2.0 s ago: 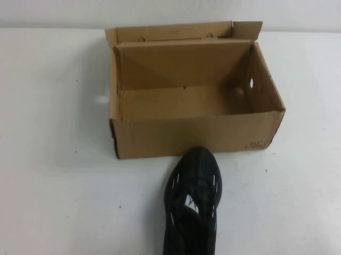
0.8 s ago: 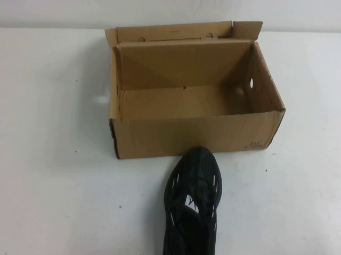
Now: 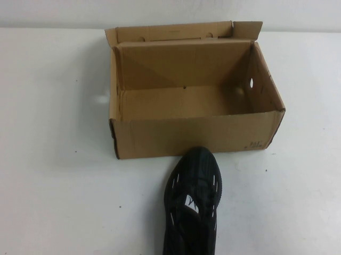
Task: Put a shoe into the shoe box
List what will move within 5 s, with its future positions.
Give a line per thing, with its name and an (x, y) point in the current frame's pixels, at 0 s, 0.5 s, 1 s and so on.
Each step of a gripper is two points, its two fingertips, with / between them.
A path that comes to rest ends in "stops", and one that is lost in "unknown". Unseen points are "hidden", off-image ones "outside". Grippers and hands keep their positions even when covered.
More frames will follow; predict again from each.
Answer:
black sneaker: (192, 209) (192, 209) (192, 209) (192, 209) (192, 209) (192, 209) (192, 209) (192, 209) (189, 202) (173, 165) (157, 127)
robot's left gripper: outside outside outside outside outside outside outside outside outside outside outside/(22, 199)
robot's right gripper: outside outside outside outside outside (280, 181)/(281, 180) (214, 207)/(225, 182) (194, 218)/(208, 189) (195, 198)/(197, 193) (177, 146)/(178, 144) (171, 82)/(172, 81)

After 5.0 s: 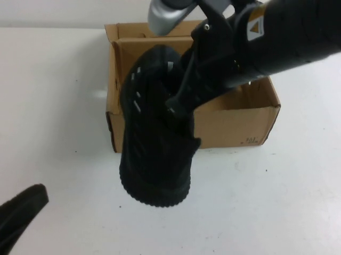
black sneaker: (157, 127) (173, 119) (164, 96) (171, 94) (177, 87) (173, 83) (154, 93) (147, 121) (138, 153) (143, 158) (146, 155)
robot's left gripper: outside/(22, 199) (27, 122)/(60, 167) (53, 63)/(84, 103) (130, 72)/(157, 112) (148, 82)/(179, 106) (168, 84)/(170, 86) (147, 96)/(149, 98) (120, 122)/(121, 123) (103, 144)/(104, 146) (114, 157)/(115, 159) (119, 152)/(120, 154)
robot's right gripper: (171, 82)/(172, 81) (184, 81)/(185, 80) (180, 51)/(181, 50) (190, 51)/(192, 51) (188, 52)/(190, 52) (183, 44)/(185, 44) (170, 36)/(193, 14) outside (210, 128)/(218, 94) (184, 145)/(190, 102) (168, 141)/(171, 123)

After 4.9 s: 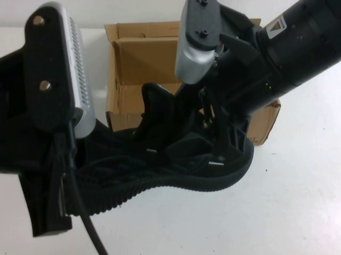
black sneaker: (149, 157) (137, 151) (152, 158) (188, 142) (217, 97) (209, 44) (185, 76) (185, 84) (185, 88) stops
robot's left gripper: (119, 156)/(119, 158) (128, 114)/(129, 117) (108, 4)/(156, 36) outside (37, 93)/(37, 93) (80, 156)/(81, 156) (82, 159)/(82, 159) (83, 156)/(83, 156) (81, 161)/(81, 161) (96, 127)/(97, 127) (144, 70)/(144, 71)
robot's right gripper: (167, 148)/(172, 117) (169, 127)/(169, 124) (176, 133)/(177, 131) (204, 127)/(205, 125) (232, 83)/(233, 81) (218, 28)/(219, 26) (188, 60)/(189, 58) (186, 76)/(187, 75) (181, 70)/(190, 59) (195, 46)/(199, 42) (227, 74)/(227, 74)

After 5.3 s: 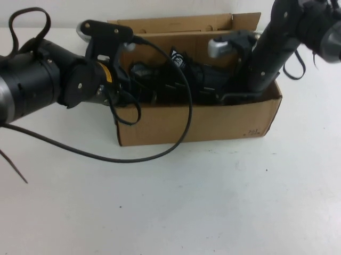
black sneaker: (185, 85) (184, 96) (185, 106) stops
open cardboard shoe box: (193, 81) (191, 96) (189, 106) stops
robot's left gripper: (147, 92)/(147, 92) (144, 107)/(144, 107) (151, 131)/(151, 131) (140, 99)/(140, 99) (50, 75)/(50, 75) (11, 186)/(11, 186) (12, 187)/(12, 187) (13, 189)/(13, 189) outside (1, 233)/(1, 233) (2, 247)/(2, 247)
robot's right gripper: (231, 111)/(231, 111) (216, 144)/(216, 144) (225, 110)/(225, 110) (247, 49)/(247, 49) outside outside outside outside stops

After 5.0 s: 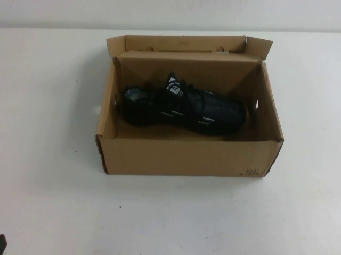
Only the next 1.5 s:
robot's left gripper: (2, 247)/(2, 247) outside stops

